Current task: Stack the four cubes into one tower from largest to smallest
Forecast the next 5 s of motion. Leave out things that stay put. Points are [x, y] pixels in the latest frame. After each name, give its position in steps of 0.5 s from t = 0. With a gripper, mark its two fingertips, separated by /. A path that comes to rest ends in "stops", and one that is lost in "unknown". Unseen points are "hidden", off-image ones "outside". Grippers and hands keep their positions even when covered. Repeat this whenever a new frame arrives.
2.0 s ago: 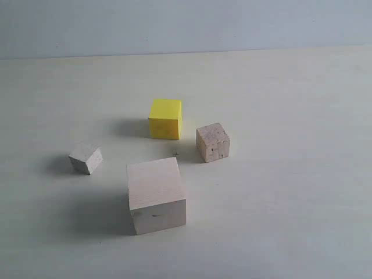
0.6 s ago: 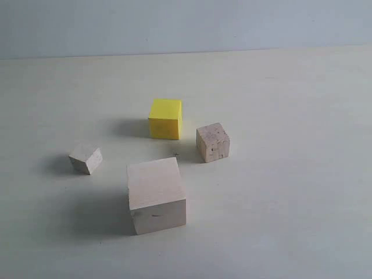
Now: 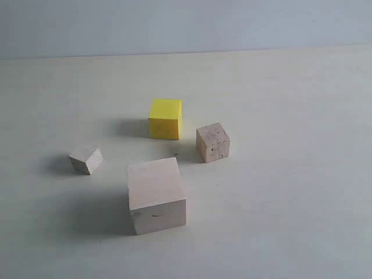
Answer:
large wooden cube: [156, 196] [156, 196] [156, 196] [156, 196] [156, 196] [156, 196] [156, 193] [158, 178] [162, 160] [160, 155] [157, 151]
robot's left gripper: outside outside [54, 67]/[54, 67] [115, 141]/[116, 142] [138, 203]/[139, 204] [151, 255]/[151, 256] [164, 233]/[164, 233] [162, 208]/[162, 209] [171, 173]/[172, 173] [163, 179]/[164, 179] [168, 169]/[168, 169]
robot's right gripper: outside outside outside [289, 125]/[290, 125] [285, 115]/[285, 115] [301, 165]/[301, 165] [306, 176]/[307, 176] [306, 175]/[306, 175] [305, 173]/[305, 173] [305, 173]/[305, 173] [302, 167]/[302, 167]

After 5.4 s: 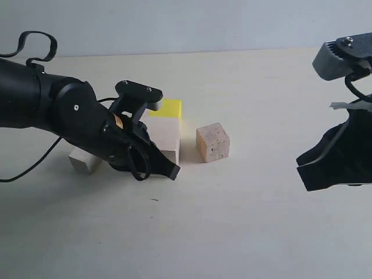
robot's left gripper: [157, 167]/[158, 168] [159, 165]/[159, 165] [161, 162]/[161, 162] [161, 162]/[162, 162] [162, 148]/[162, 148] [130, 114]/[131, 114] outside outside outside outside outside
robot's right gripper: [302, 167]/[302, 166] [301, 166]/[302, 166] [301, 166]/[302, 166] [301, 165]/[302, 165] [301, 166]/[302, 166] [279, 148]/[279, 148] [216, 58]/[217, 58] [186, 56]/[187, 56] [182, 64]/[206, 64] [154, 80]/[193, 90] [150, 71]/[189, 83]

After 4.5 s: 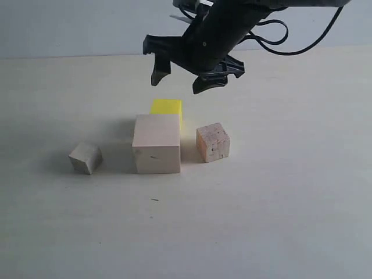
yellow cube: [165, 119] [165, 119] [165, 119] [165, 119] [165, 119] [165, 119] [165, 119] [165, 118] [163, 118] [159, 117] [156, 117]
robot's right gripper: [154, 80]/[193, 90] [150, 71]/[189, 83] [146, 74]/[188, 83] [139, 68]/[181, 78] [145, 86]/[184, 91] [149, 93]/[186, 97] [146, 101]/[182, 107] [147, 102]/[183, 107] [145, 100]/[181, 106] [136, 89]/[172, 97] [137, 108]/[172, 112]

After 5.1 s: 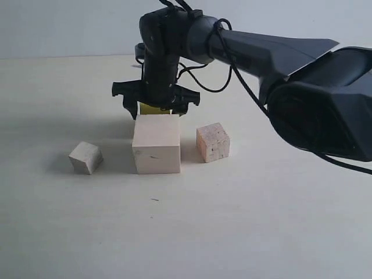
yellow cube: [155, 117] [159, 116] [166, 95] [141, 55] [110, 16] [91, 13] [106, 38] [130, 70] [154, 102] [156, 111] [156, 115]
robot's right gripper: [137, 115]/[172, 119] [144, 114]/[174, 114] [150, 91]/[180, 87] [131, 37]/[170, 36] [81, 6]/outside [35, 12]/outside [136, 60]/[184, 51] [137, 69]/[179, 70] [140, 101]/[178, 100] [137, 112]/[174, 113] [139, 111]/[176, 112]

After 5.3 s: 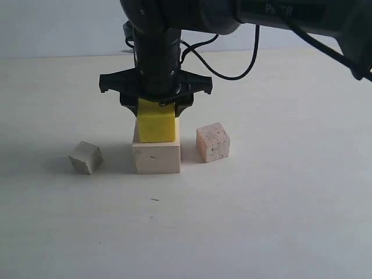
robot's left gripper: outside outside outside outside outside outside outside outside outside outside [9, 136]/[9, 136]
robot's right gripper: [138, 112]/[175, 113] [133, 111]/[175, 112] [135, 115]/[181, 116] [122, 100]/[173, 103] [143, 69]/[197, 63] [165, 52]/[215, 33] [230, 84]/[264, 67] [283, 102]/[304, 93] [312, 88]/[323, 85] [254, 105]/[263, 103] [238, 98]/[246, 97]

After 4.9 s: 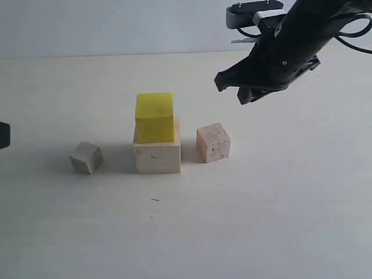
medium speckled wooden cube: [213, 142] [213, 142] [213, 142] [213, 142] [213, 142] [213, 142] [213, 142] [214, 143] [237, 141] [271, 139] [271, 141]
robot's right gripper: [240, 99]/[248, 97] [209, 114]/[239, 110] [198, 124]/[230, 118] [197, 122]/[229, 116] [197, 133]/[228, 127] [197, 136]/[228, 130] [197, 140]/[228, 134] [198, 138]/[223, 133] [212, 139]/[238, 135] [255, 135]/[281, 126] [253, 138]/[283, 128]

